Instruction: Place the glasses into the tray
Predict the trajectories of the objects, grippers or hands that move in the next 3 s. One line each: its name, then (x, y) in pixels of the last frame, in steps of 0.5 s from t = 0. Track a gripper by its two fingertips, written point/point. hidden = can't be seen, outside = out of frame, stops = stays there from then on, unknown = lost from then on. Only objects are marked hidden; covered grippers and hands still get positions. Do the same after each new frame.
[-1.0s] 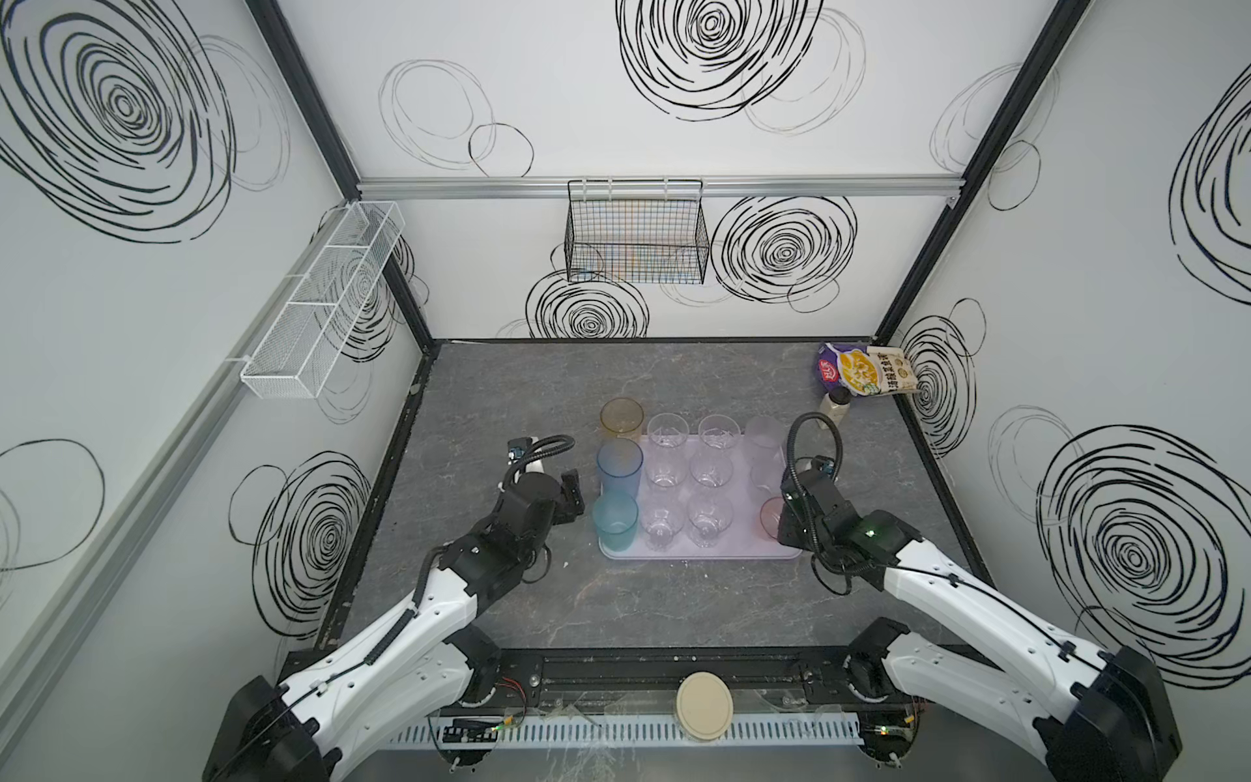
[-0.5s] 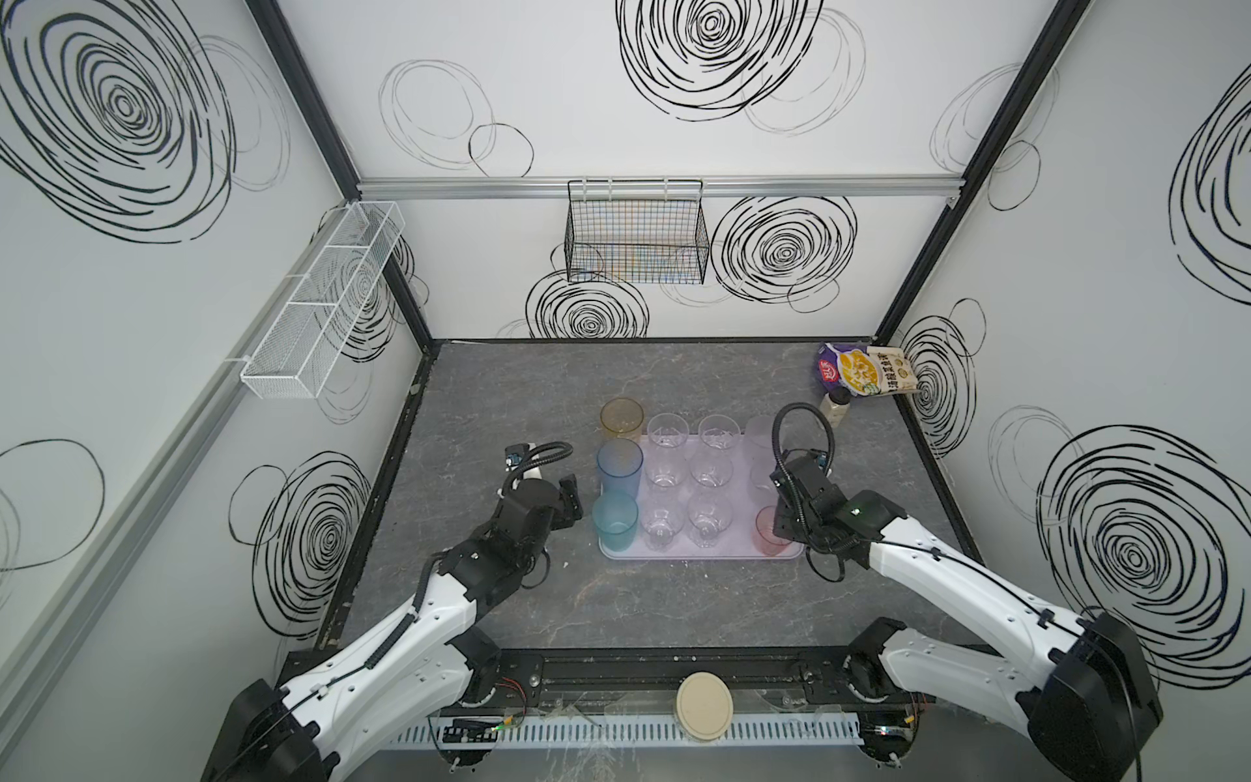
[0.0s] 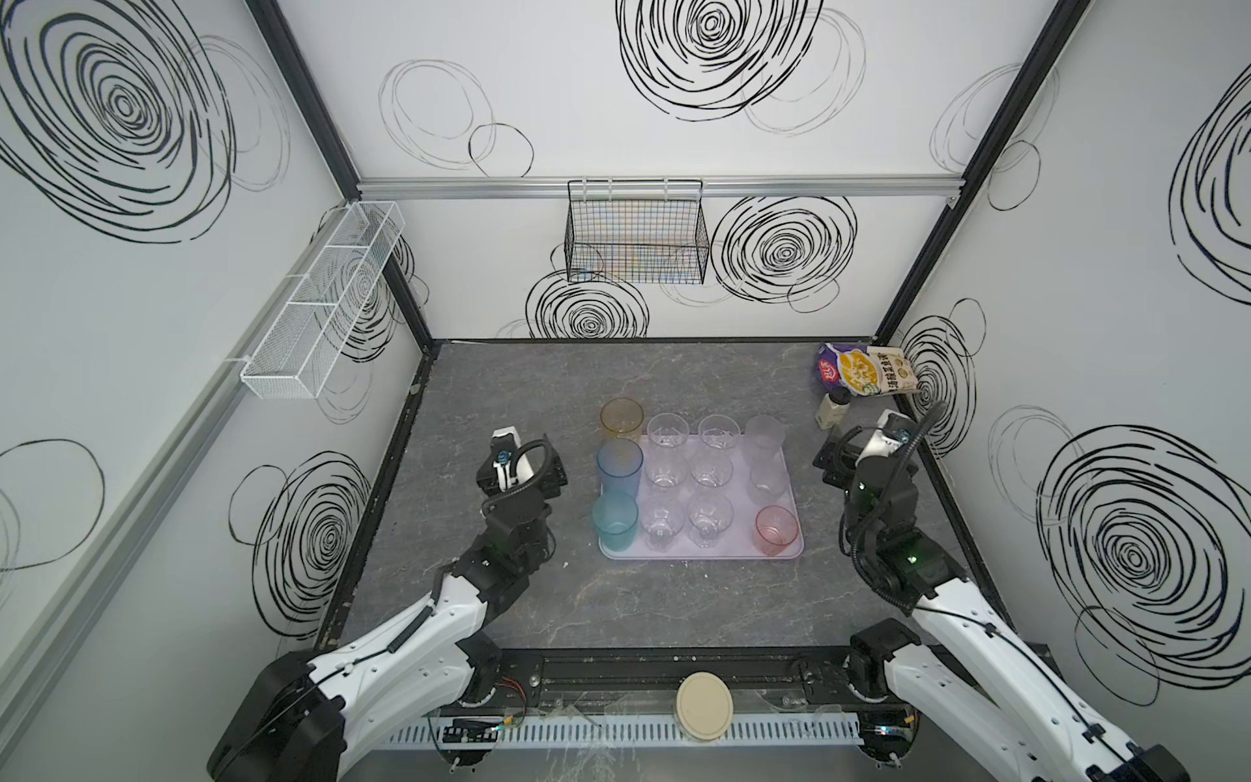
left gripper: (502, 444)/(549, 442) (447, 486)/(496, 464) (448, 478)/(499, 455) (448, 463)/(500, 444) (466, 449)/(517, 437) stops
right gripper: (833, 432)/(878, 426) (868, 458)/(916, 461) (856, 451)/(905, 462) (846, 440)/(895, 444) (837, 440)/(886, 442) stops

